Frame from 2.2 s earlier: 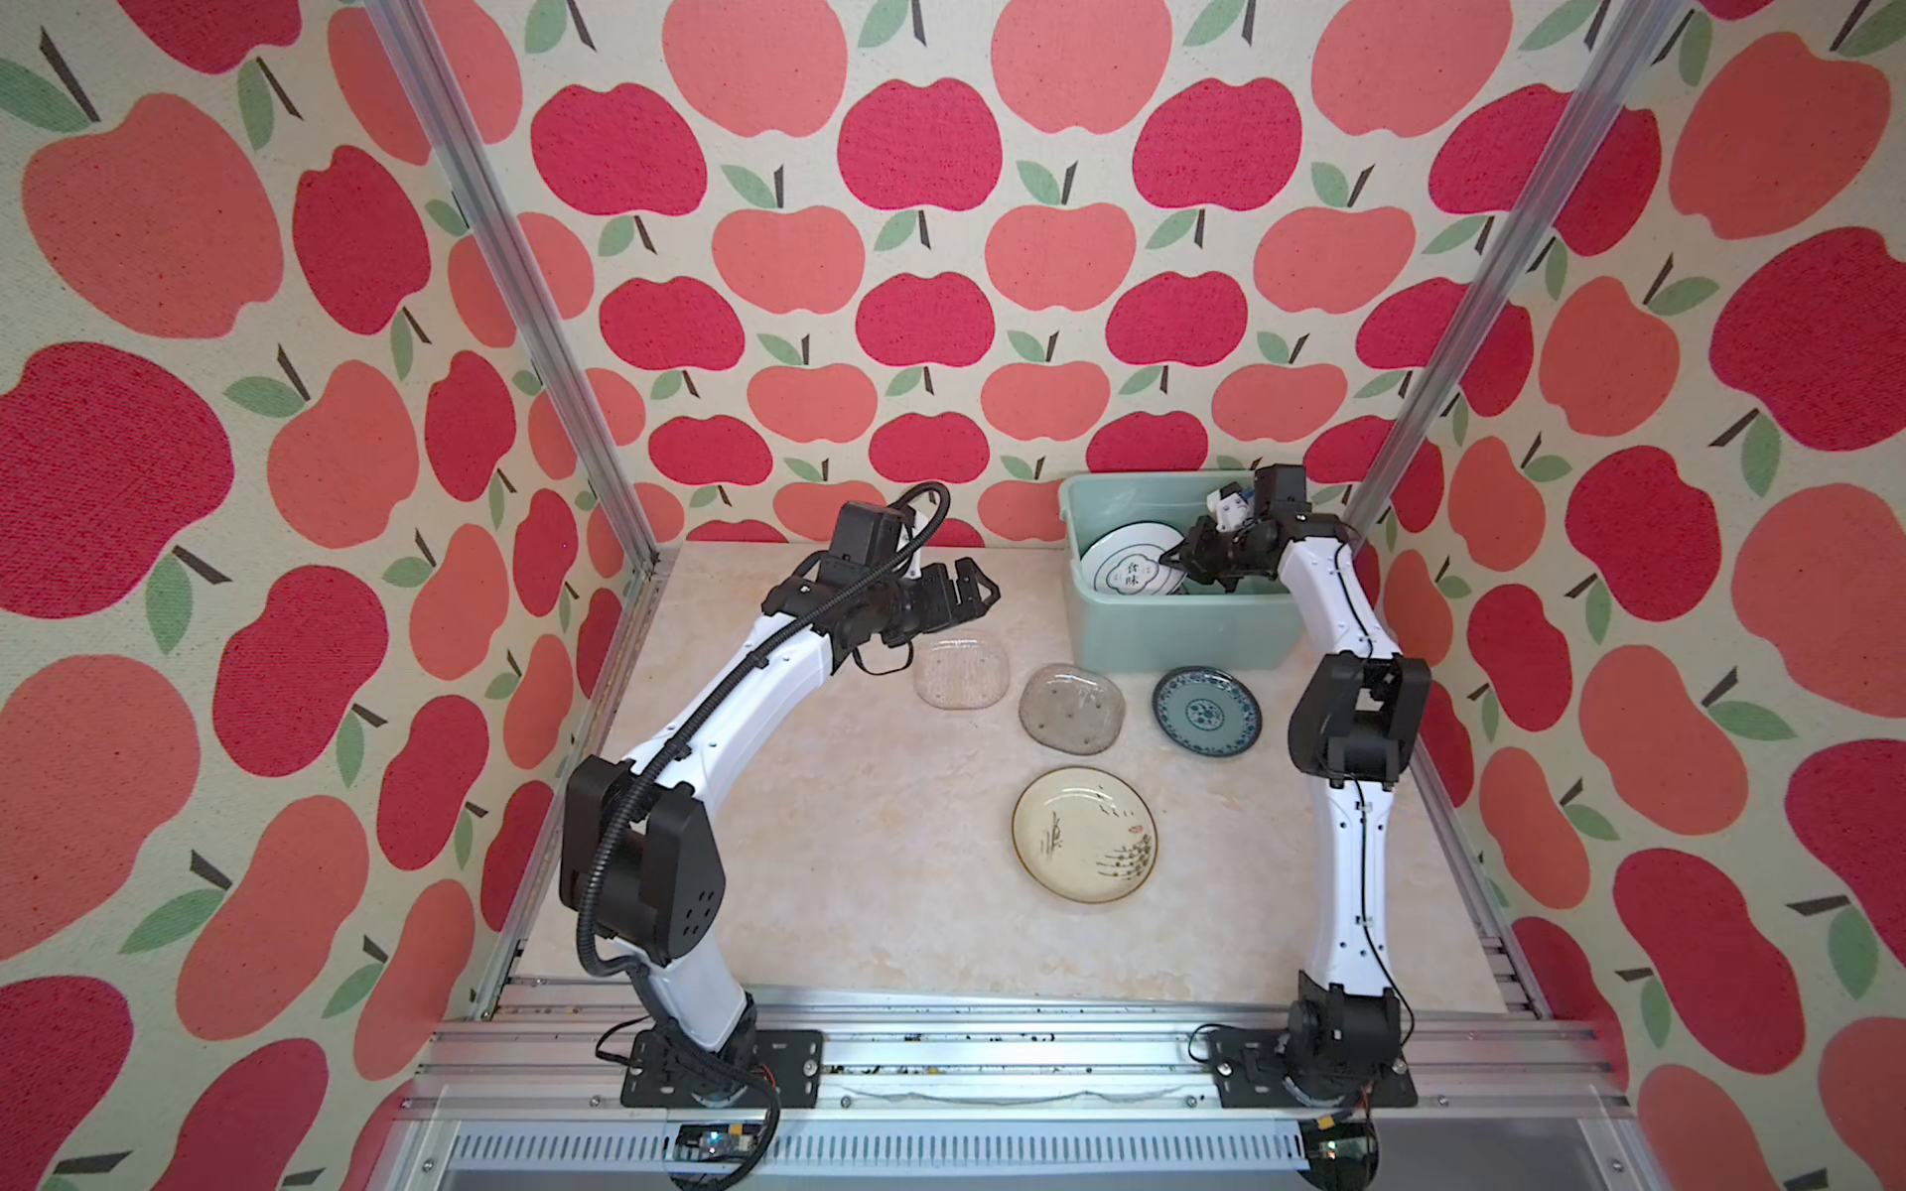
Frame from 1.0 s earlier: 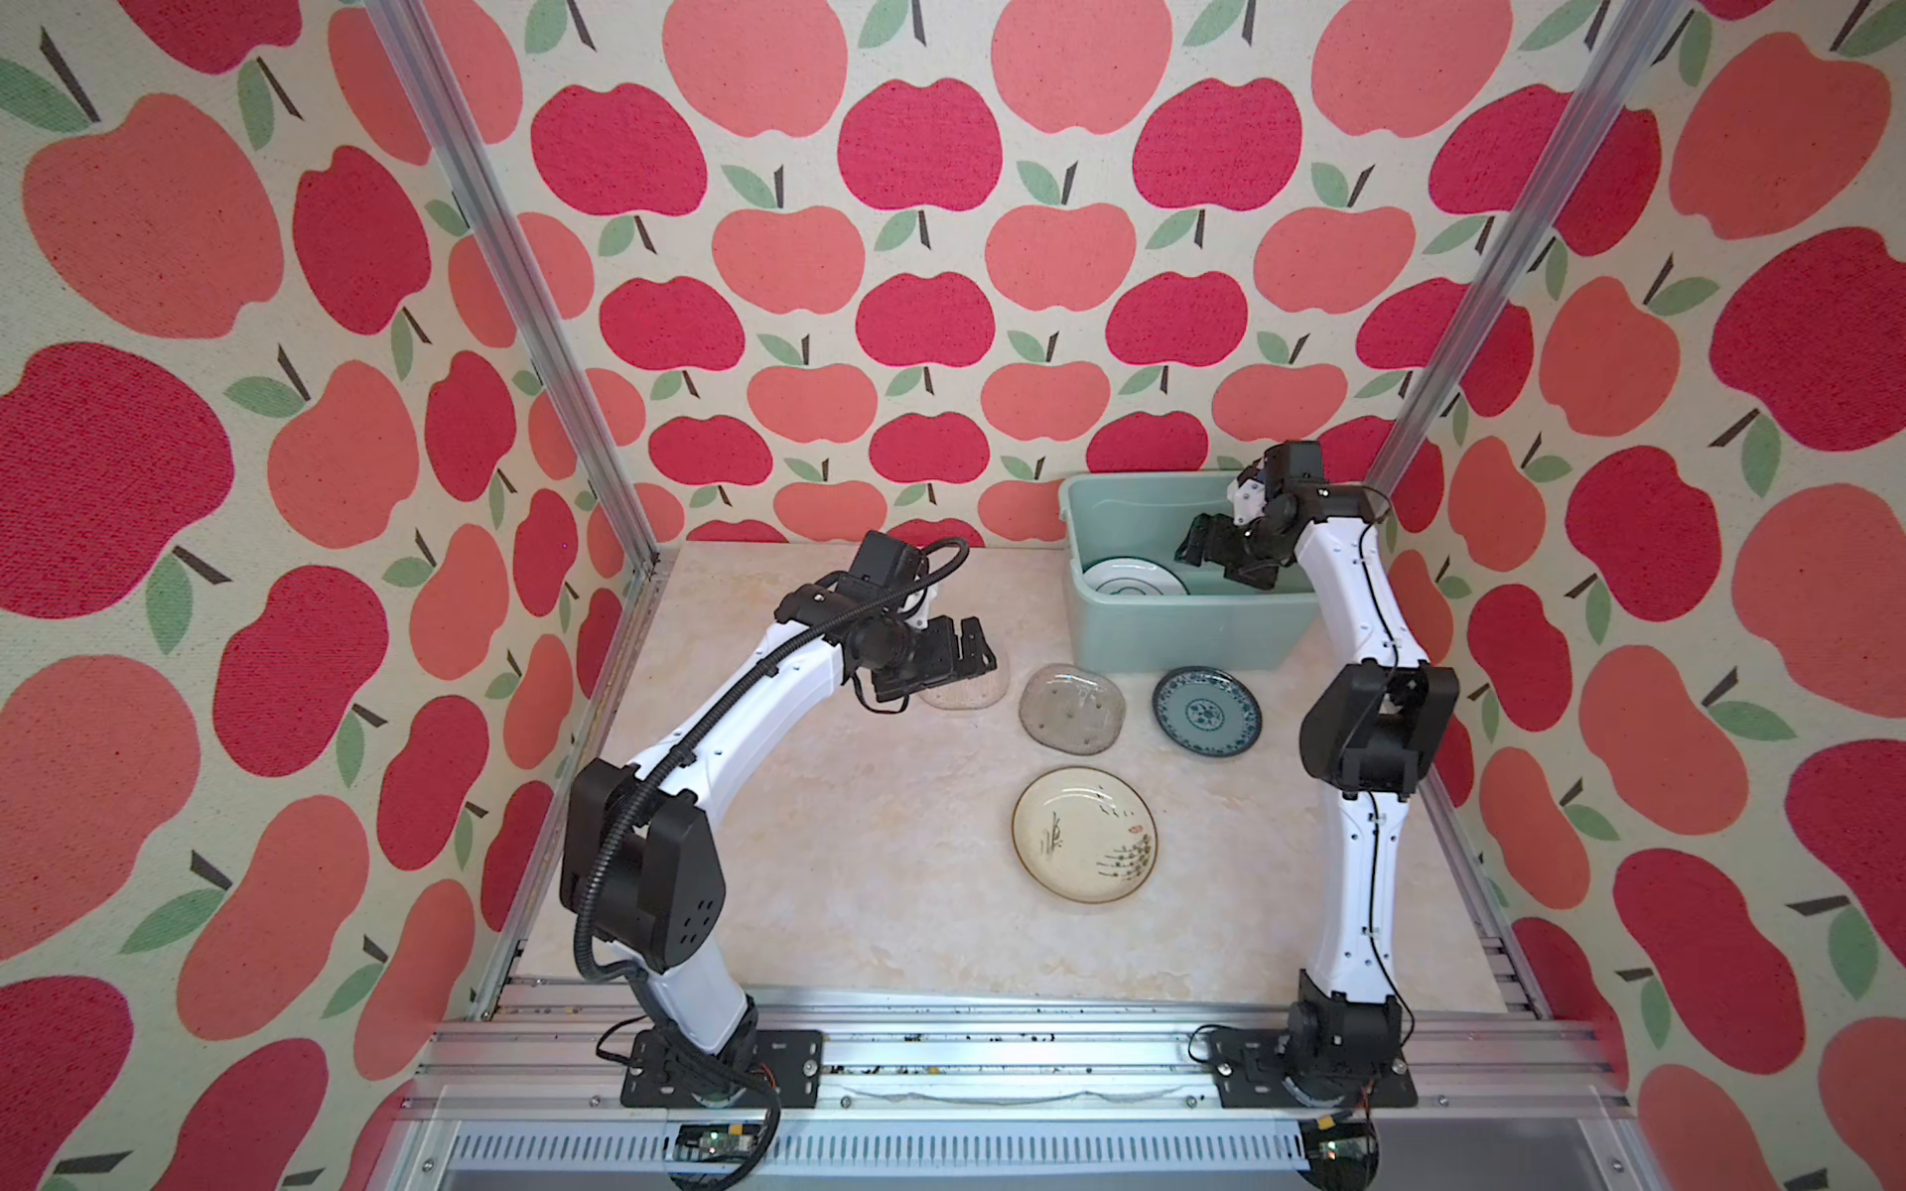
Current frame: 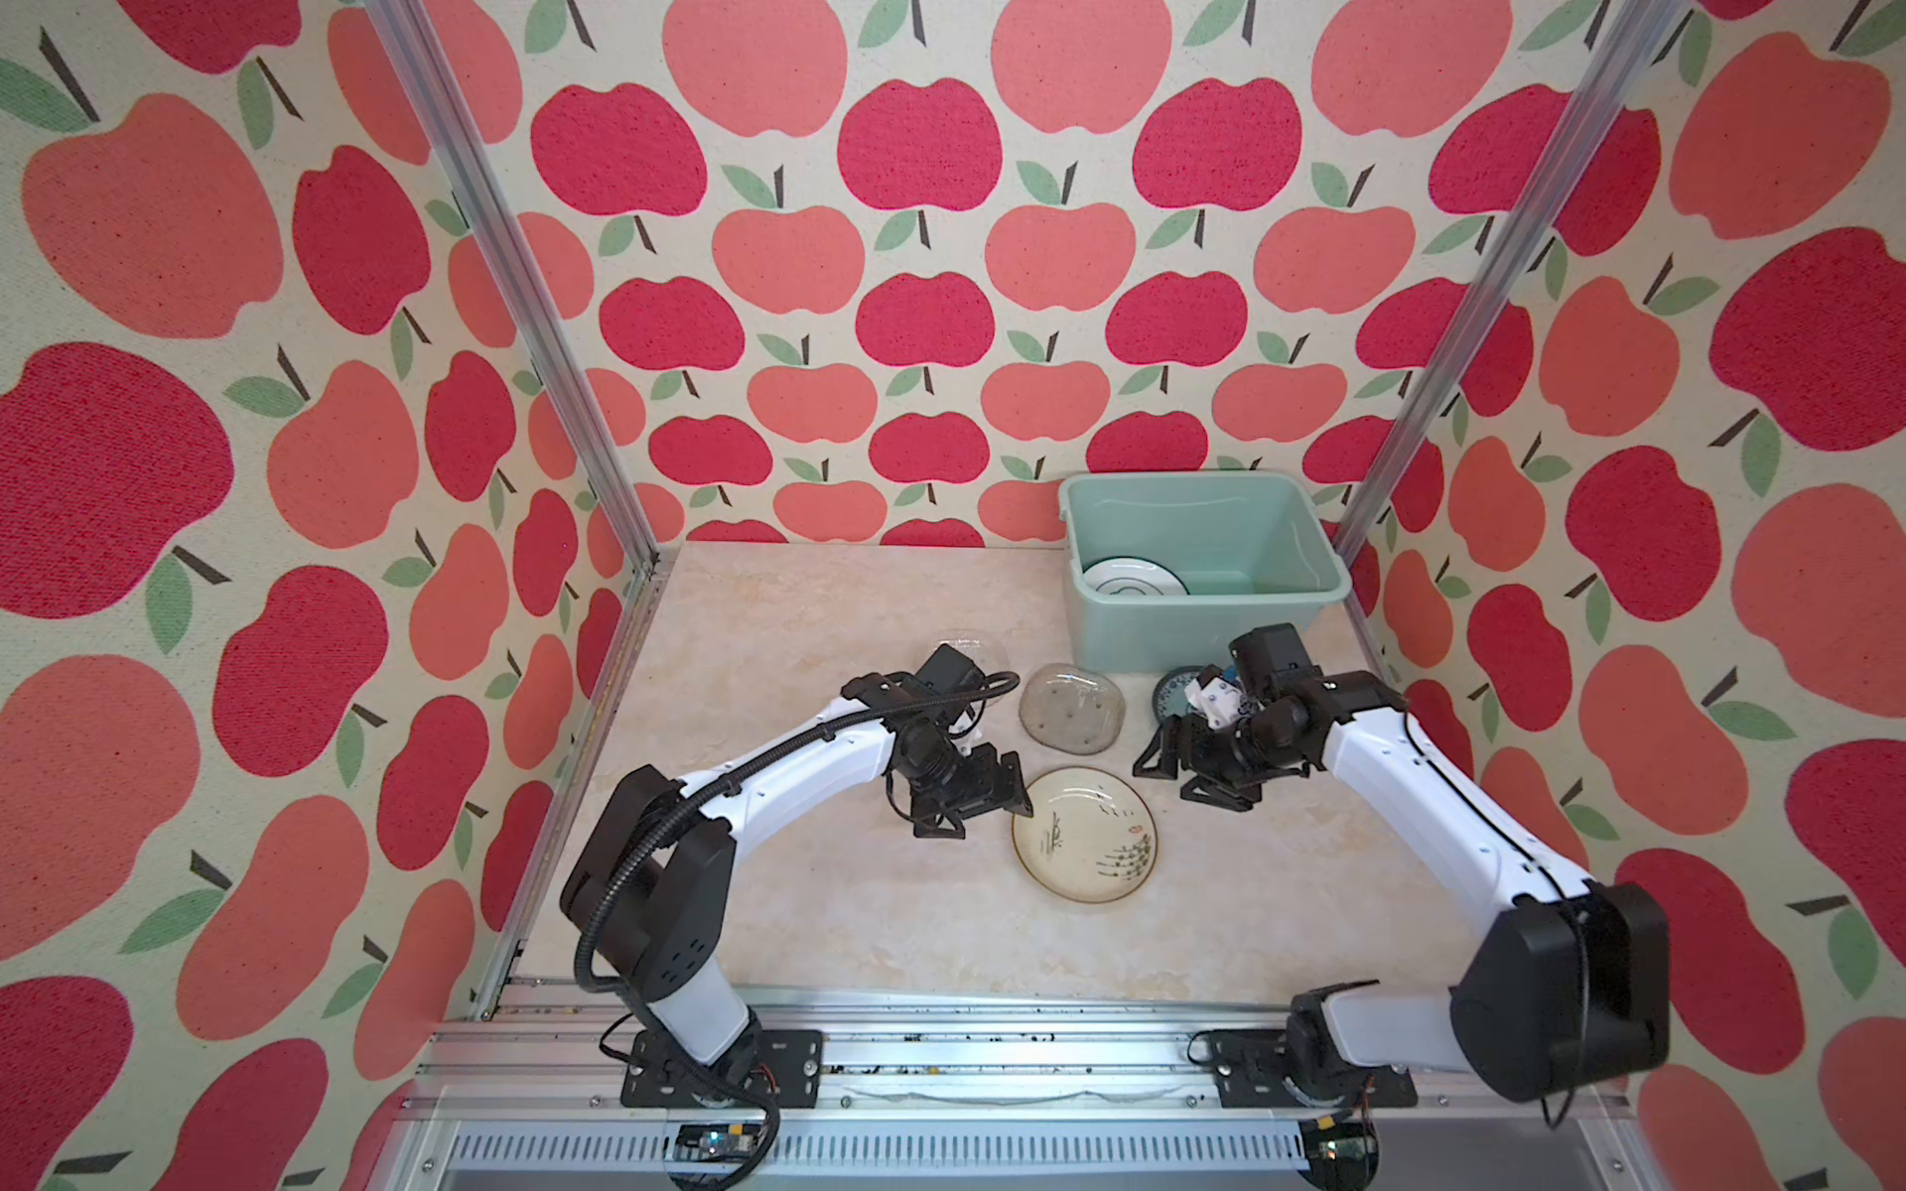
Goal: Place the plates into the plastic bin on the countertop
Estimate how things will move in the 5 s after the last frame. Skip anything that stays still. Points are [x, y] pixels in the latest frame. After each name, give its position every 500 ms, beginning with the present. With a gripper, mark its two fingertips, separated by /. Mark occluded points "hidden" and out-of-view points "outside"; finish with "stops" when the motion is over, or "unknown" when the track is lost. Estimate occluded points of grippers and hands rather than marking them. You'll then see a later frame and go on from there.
large cream plate: [1084, 834] [1084, 834] [1084, 834] [1084, 834] [1081, 834] [1081, 834] [1081, 830] [1096, 810] [1133, 760] [1179, 540] [1155, 544]
left gripper: [1028, 792]/[1028, 813] [1038, 802]/[1041, 825] [1039, 809]/[1044, 831] [1023, 835]/[1023, 847] [1019, 842]/[1019, 851] [1019, 845]/[1019, 854] [1024, 837]/[1024, 847] [1048, 792]/[1050, 807] [1068, 714]/[1061, 737] [989, 611]/[971, 646] [1002, 590]/[987, 616]
right gripper: [1135, 765]/[1182, 795] [1126, 804]/[1173, 821] [1114, 815]/[1162, 828] [1114, 813]/[1162, 828] [1111, 816]/[1156, 828] [1103, 824]/[1153, 833] [1115, 823]/[1132, 829] [1139, 800]/[1149, 808] [1183, 750]/[1189, 759] [1227, 545]/[1233, 554] [1193, 547]/[1199, 556]

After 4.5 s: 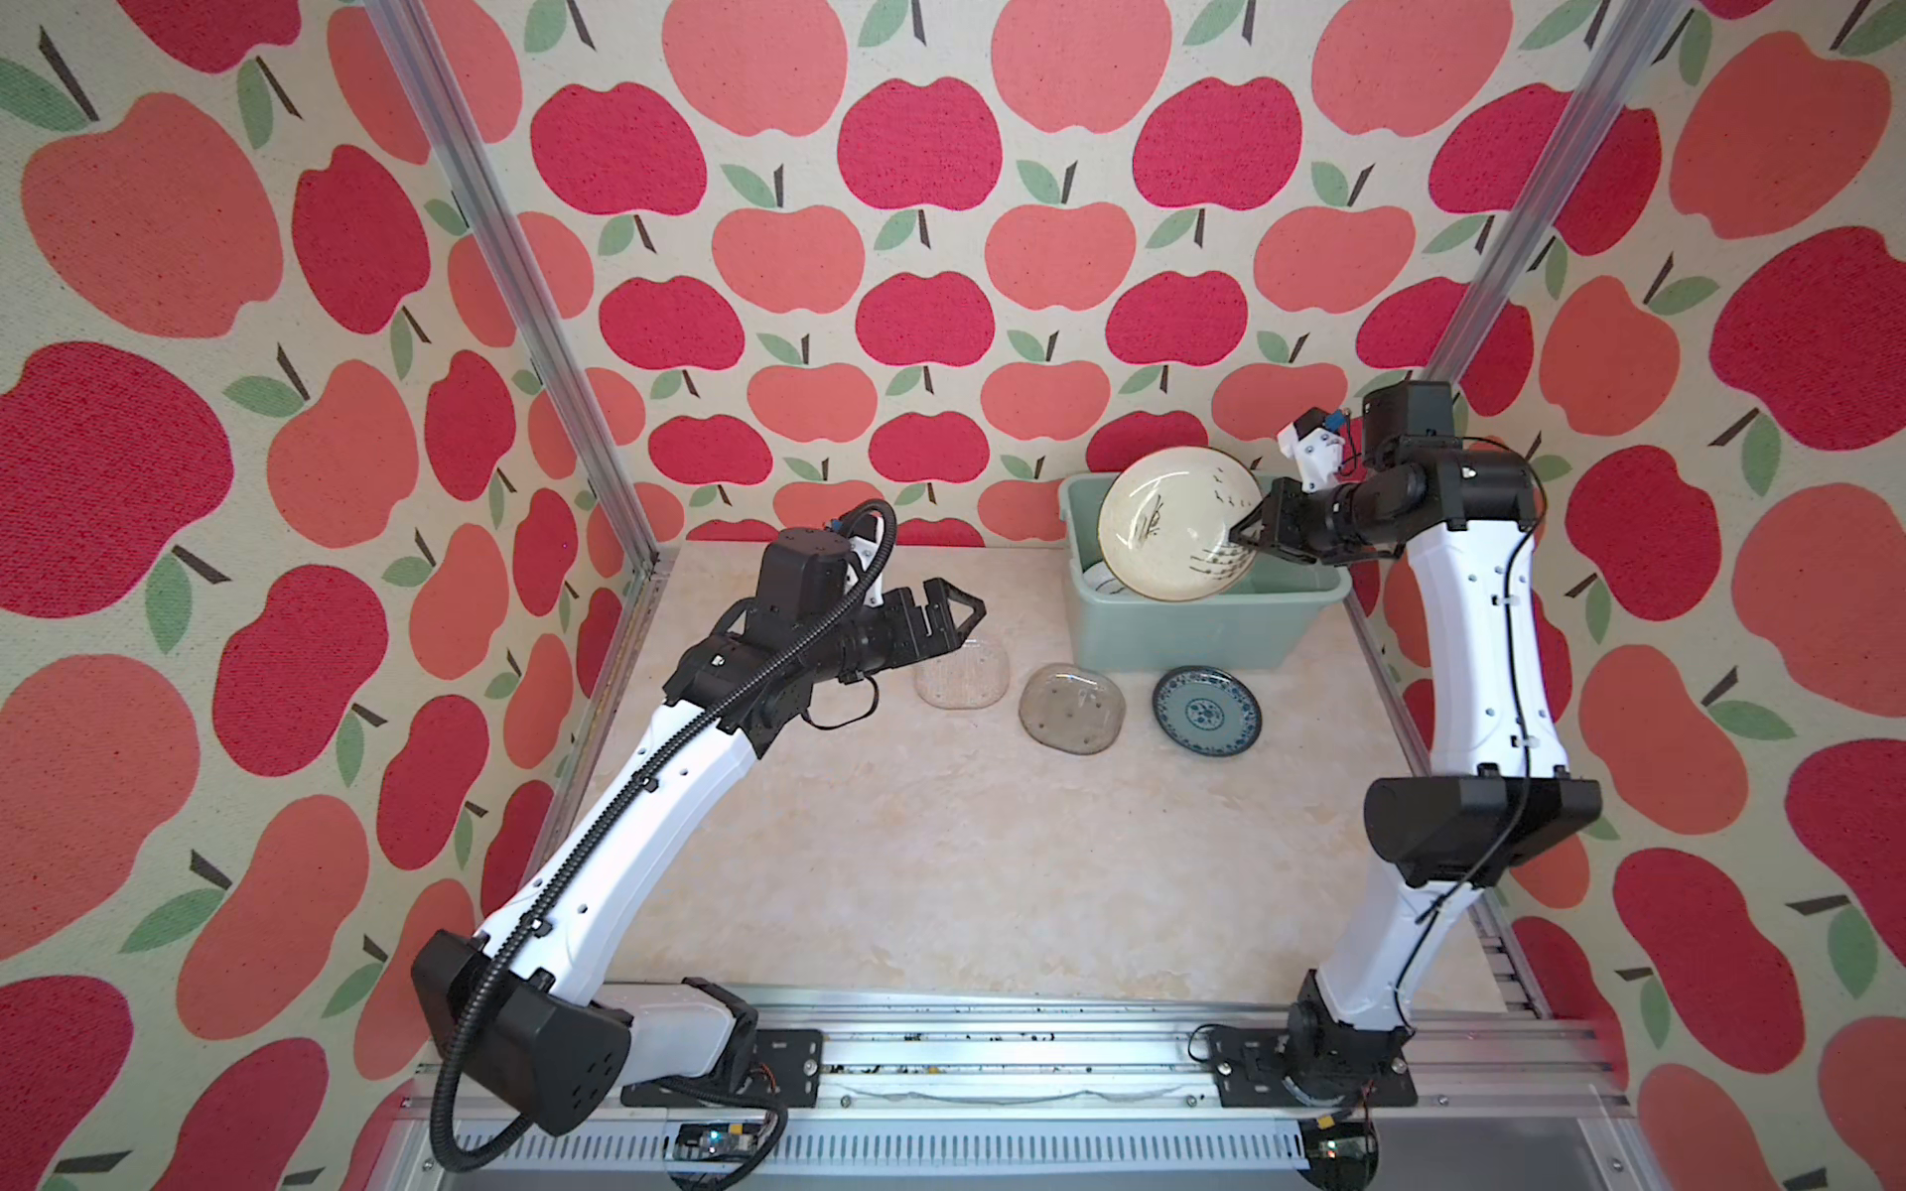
large cream plate: [1182, 524] [1153, 545] [1139, 563] [1138, 576] stops
left gripper: [983, 604]/[965, 640] [1004, 589]/[989, 614] [1017, 594]/[999, 613] [1016, 608]/[1001, 624] [1013, 613]/[998, 630] [1000, 608]/[987, 634] [976, 673]/[959, 707] [1064, 693]/[1048, 726] [1161, 708]/[1141, 746] [1184, 697]/[1161, 738] [1180, 689]/[1155, 731]
right gripper: [1230, 530]/[1236, 539] [1191, 548]/[1196, 557] [1175, 572]/[1178, 580] [1171, 582]/[1176, 591] [1168, 584]/[1174, 597] [1198, 530]/[1219, 550] [1232, 625]/[1266, 656] [1248, 730]/[1289, 794] [1239, 743]/[1271, 805] [1232, 739]/[1257, 780] [1253, 730]/[1267, 751]

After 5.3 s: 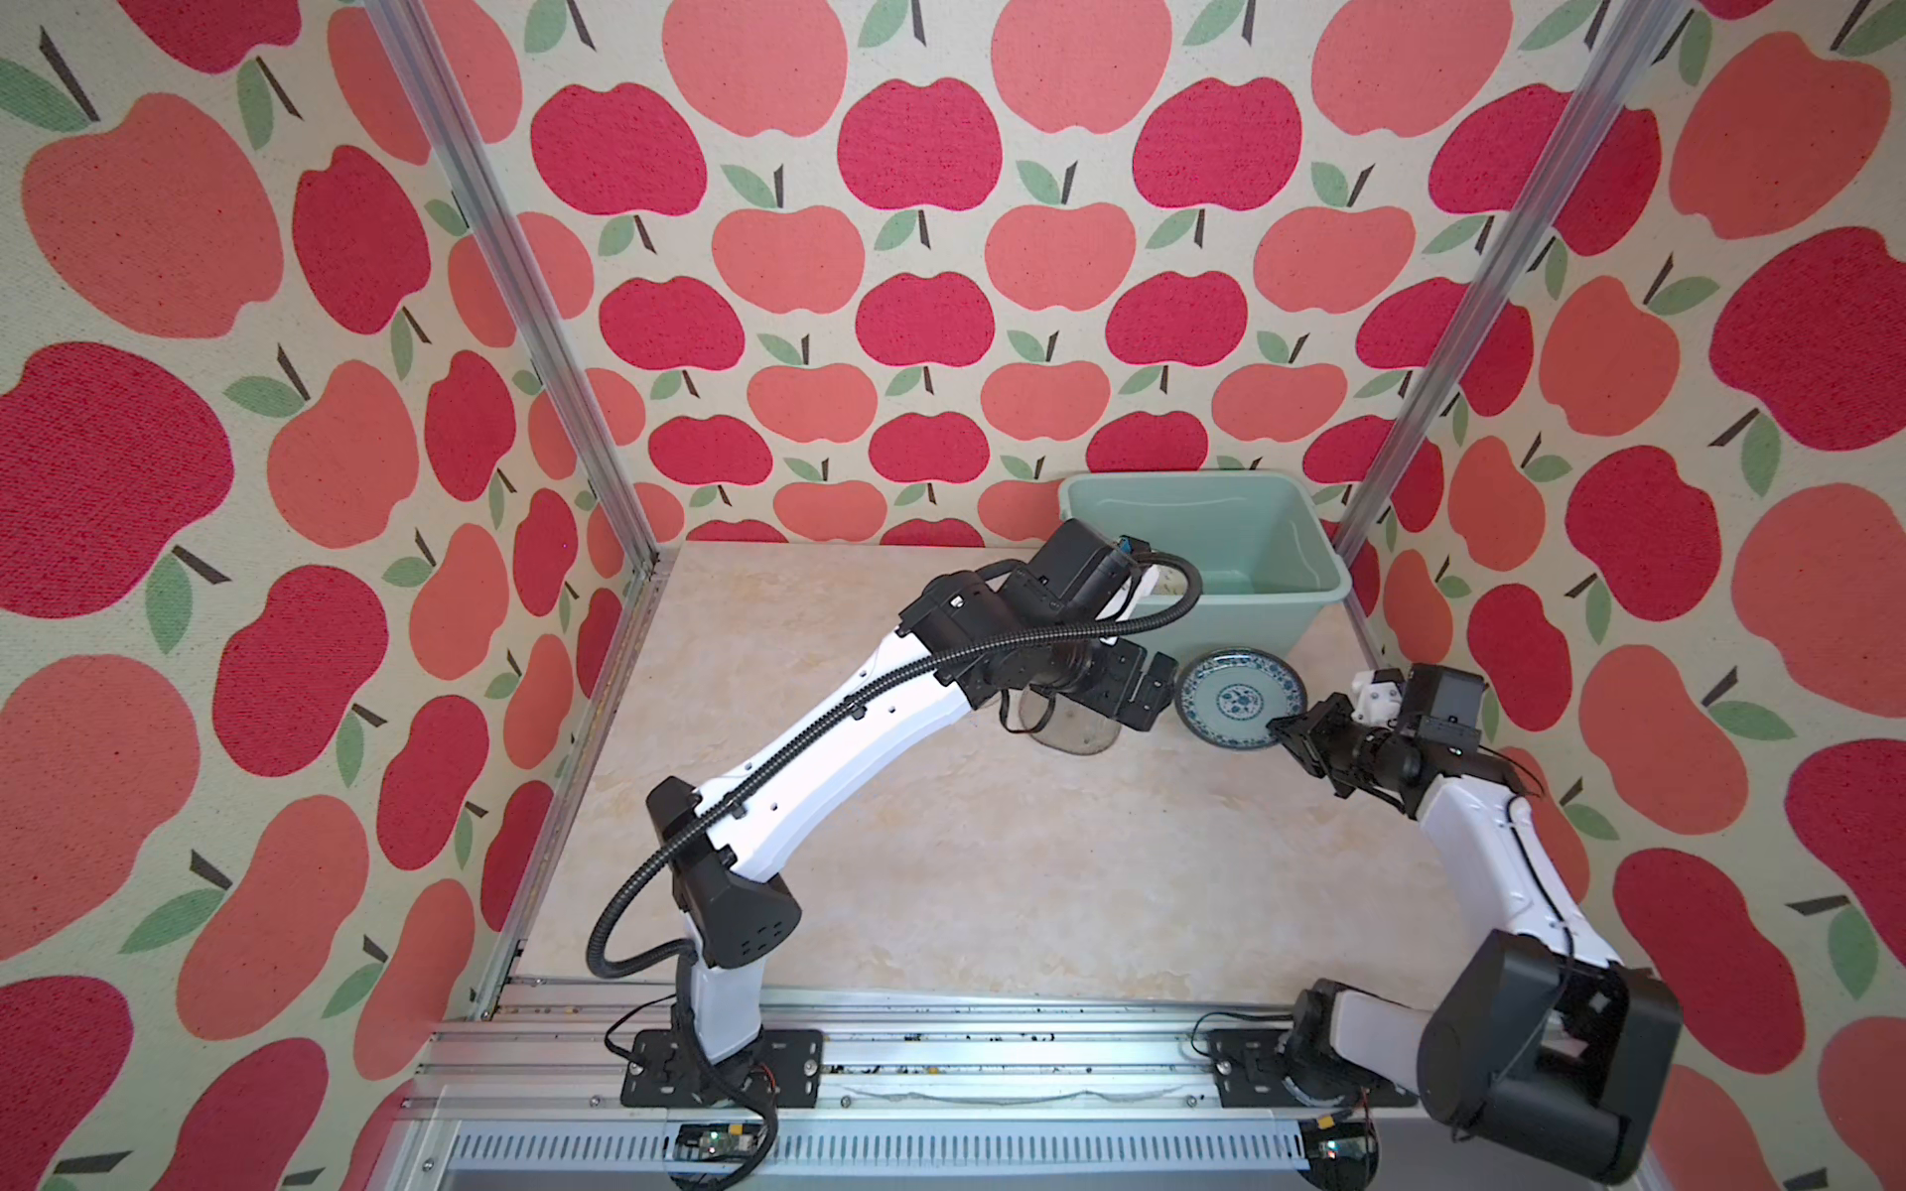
blue patterned plate: [1239, 700] [1235, 595] [1211, 535] [1173, 503] [1147, 557] [1136, 576] stops
left gripper: [1176, 688]/[1150, 729] [1027, 637]/[1007, 676] [967, 621]/[950, 654] [965, 628]/[950, 652] [1004, 610]/[989, 631] [1022, 612]/[1008, 630] [1031, 615]/[1020, 633] [1029, 619]/[1019, 638] [1014, 637]/[1001, 661] [998, 674]/[982, 703] [998, 696]/[981, 726]
right gripper: [1272, 724]/[1278, 735] [1270, 619]/[1278, 631] [1244, 554]/[1252, 565] [1203, 515]/[1209, 524] [1176, 563]/[1182, 572] [1166, 584]/[1172, 593] [1163, 580]/[1172, 597] [1176, 554]/[1194, 577] [1178, 541]/[1205, 568] [1156, 619]/[1189, 653] [1145, 715]/[1185, 751]

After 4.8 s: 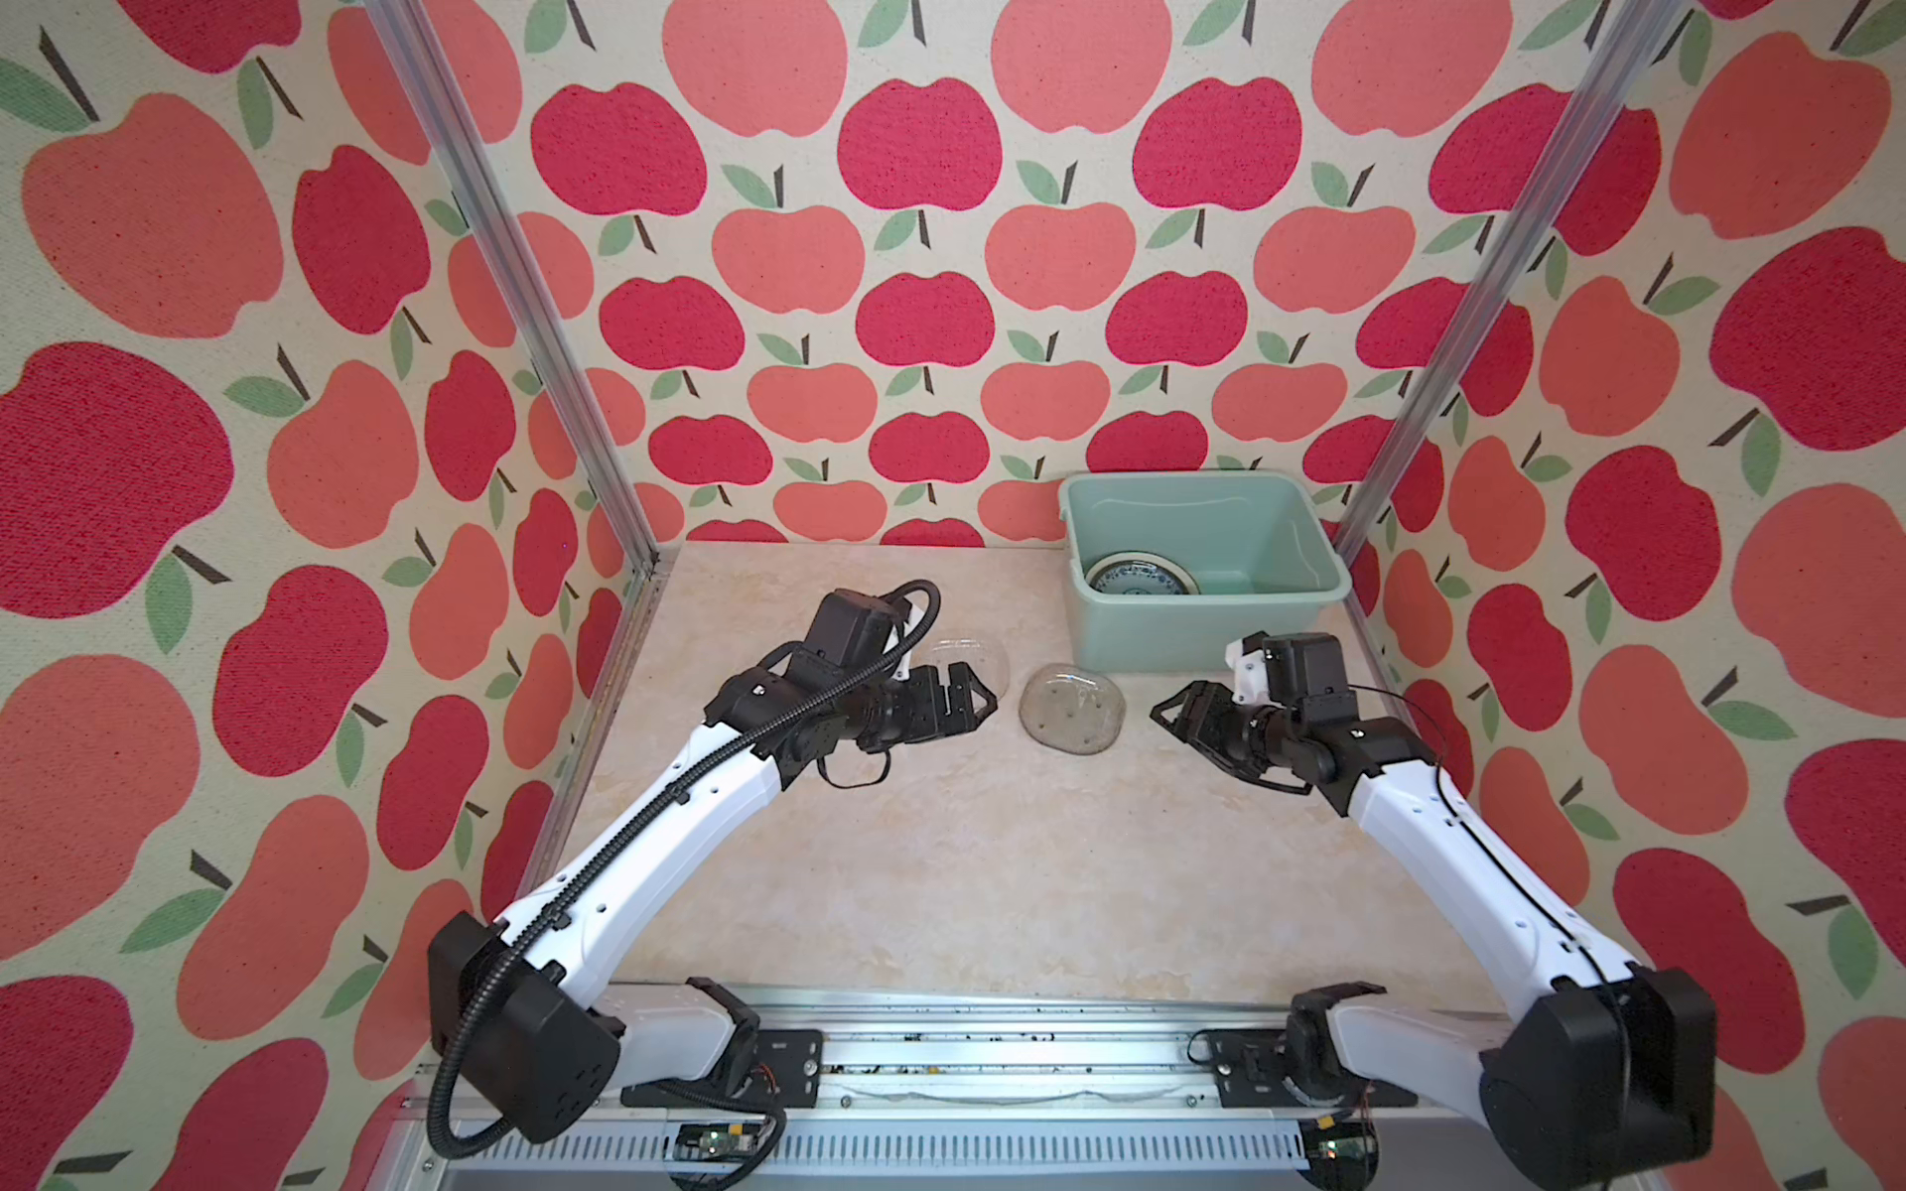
smoky grey glass plate: [1072, 709] [1072, 709] [1072, 708] [1072, 706] [1078, 725] [1106, 728] [1160, 650] [1179, 532] [1164, 522] [1147, 556] [1135, 575]
left gripper: [998, 697]/[980, 727] [1000, 695]/[982, 724] [1002, 692]/[984, 720] [1004, 688]/[986, 715] [984, 682]/[966, 712] [959, 672]/[938, 708] [958, 656]/[937, 694] [994, 580]/[976, 613] [1058, 510]/[1047, 540] [1077, 532]/[1068, 561] [1081, 539]/[1072, 569]
right gripper: [1153, 712]/[1194, 747] [1133, 720]/[1171, 756] [1121, 720]/[1148, 747] [1114, 715]/[1124, 728] [1122, 729]/[1128, 740] [1156, 725]/[1162, 734] [1213, 647]/[1219, 656] [1229, 529]/[1234, 538] [1209, 524]/[1215, 533] [1192, 556]/[1198, 565] [1180, 572]/[1186, 582]

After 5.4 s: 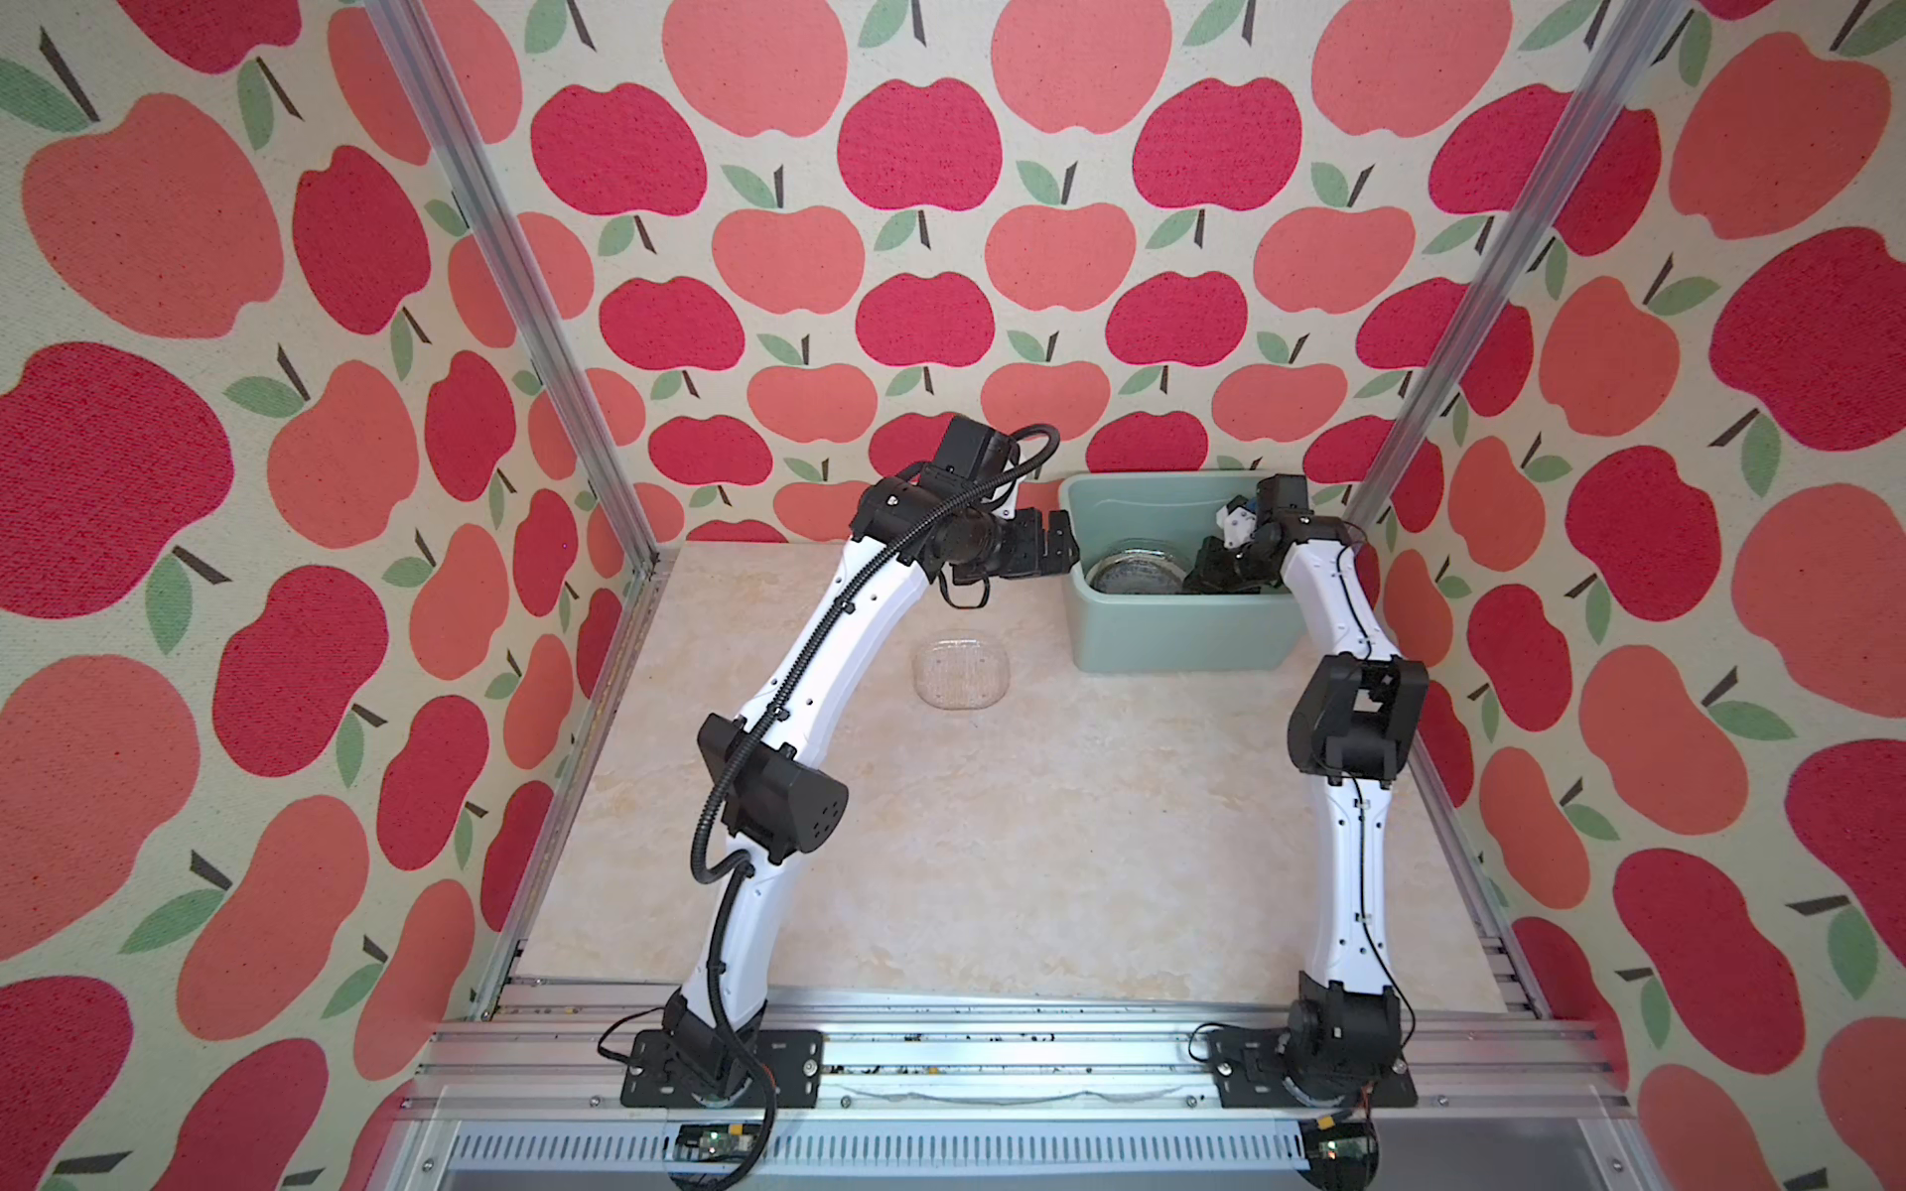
left gripper: [1078, 542]/[1069, 572] [1050, 551]/[1046, 583] [975, 577]/[970, 612] [897, 629]/[886, 656] [882, 664]/[853, 692] [908, 674]/[866, 706] [927, 670]/[916, 682] [924, 678]/[921, 687] [894, 676]/[890, 688] [909, 679]/[904, 688] [932, 661]/[922, 680]
right gripper: [1182, 578]/[1188, 590] [1187, 568]/[1198, 587] [1206, 527]/[1223, 552] [1181, 606]/[1207, 646] [1149, 709]/[1182, 751] [1132, 751]/[1169, 787] [1129, 750]/[1170, 786] [1139, 750]/[1181, 786] [1135, 721]/[1176, 756] [1077, 647]/[1124, 680] [1067, 628]/[1098, 652]

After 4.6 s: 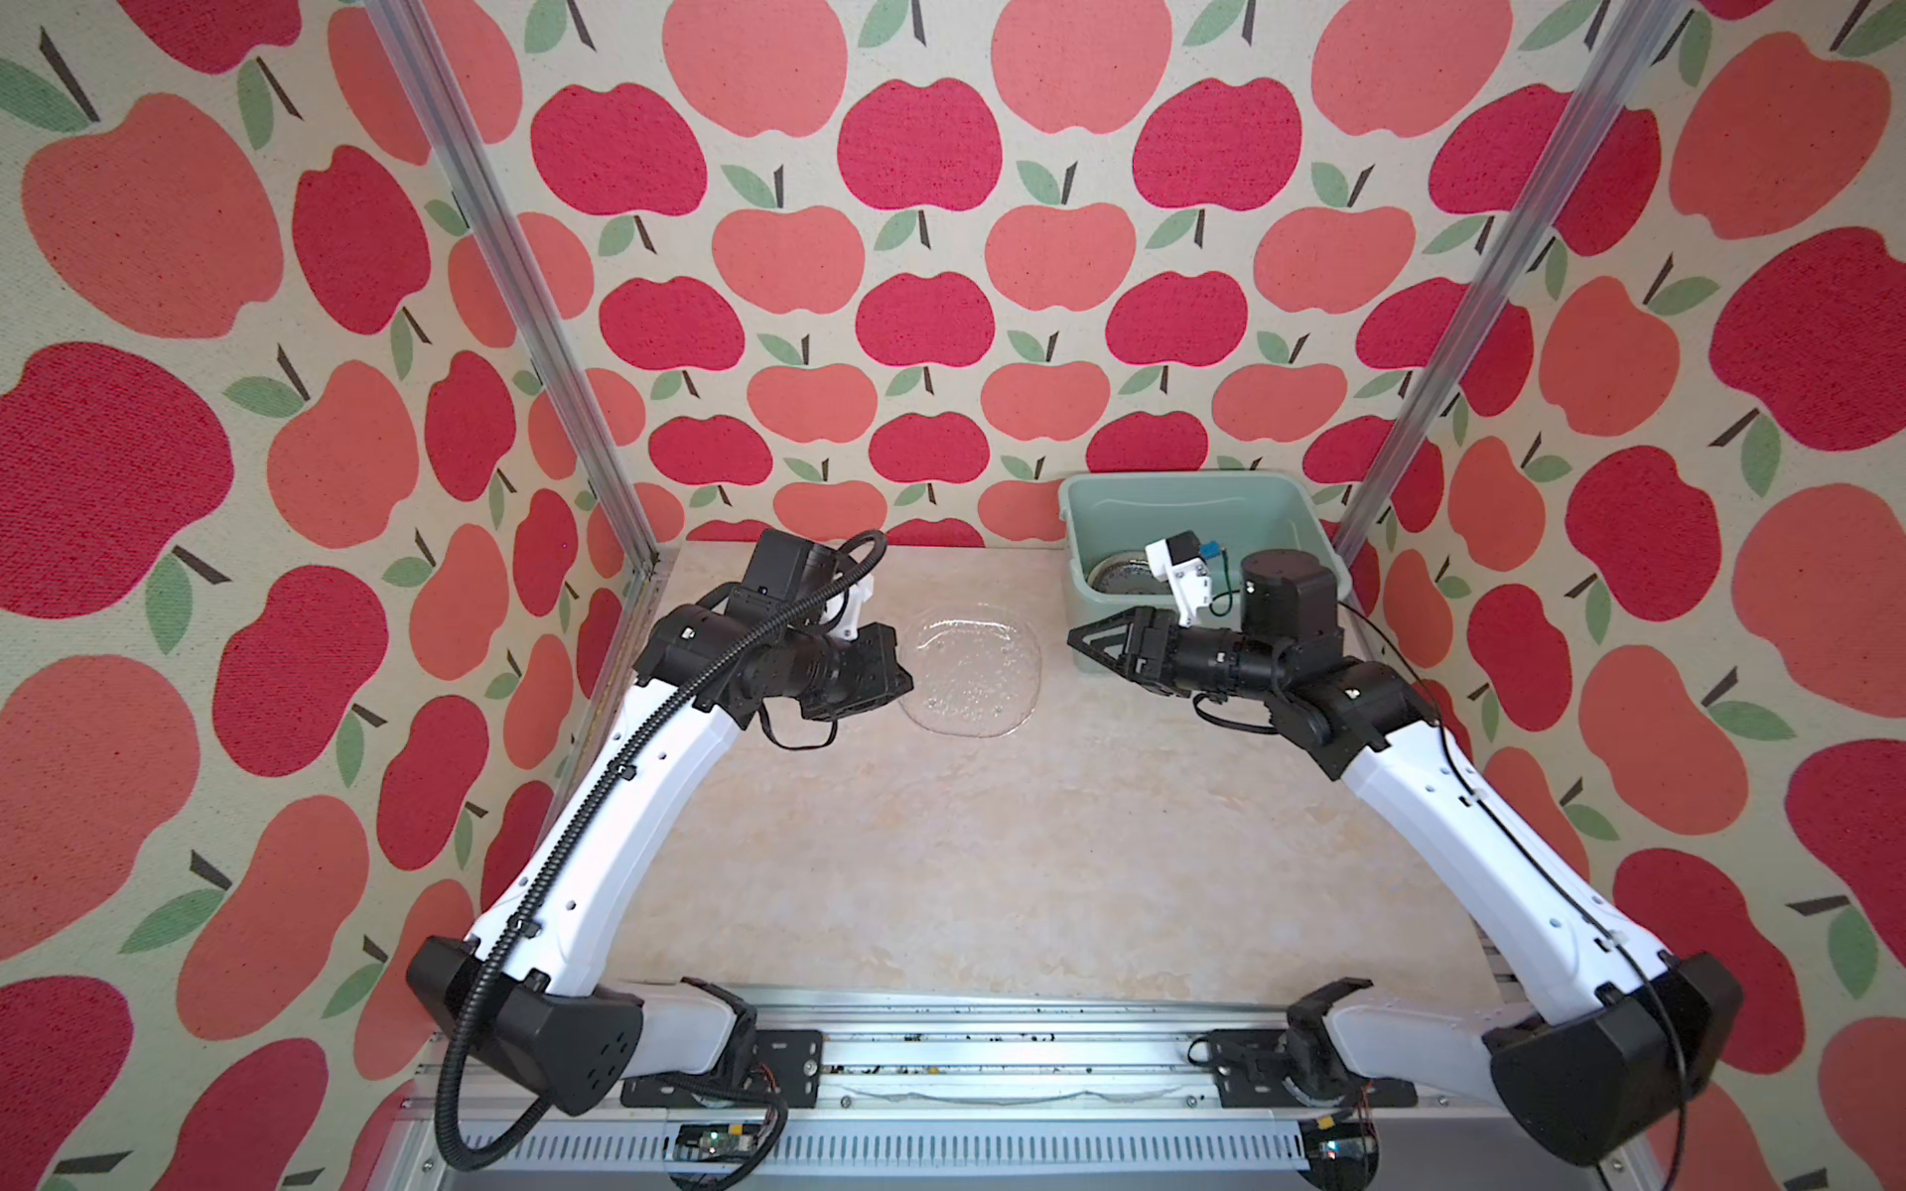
clear glass plate: [968, 676] [991, 649] [1014, 622] [1134, 509] [1196, 536] [1167, 560] [1146, 564] [1138, 574] stops
left gripper: [911, 679]/[905, 688] [936, 659]/[924, 678] [960, 638]/[943, 669] [976, 598]/[953, 653] [1038, 576]/[1020, 616] [1057, 584]/[1039, 625] [1054, 587]/[1036, 625] [1052, 587]/[1036, 625] [1037, 581]/[1022, 620] [1006, 578]/[994, 625] [851, 611]/[852, 665]
right gripper: [1069, 637]/[1117, 670] [1066, 626]/[1095, 650] [1064, 616]/[1073, 629] [1176, 506]/[1185, 515] [1235, 528]/[1241, 537] [1197, 554]/[1203, 563] [1178, 558]/[1184, 567] [1171, 568]/[1177, 577] [1168, 560]/[1182, 583] [1179, 518]/[1182, 553] [1177, 580]/[1199, 636]

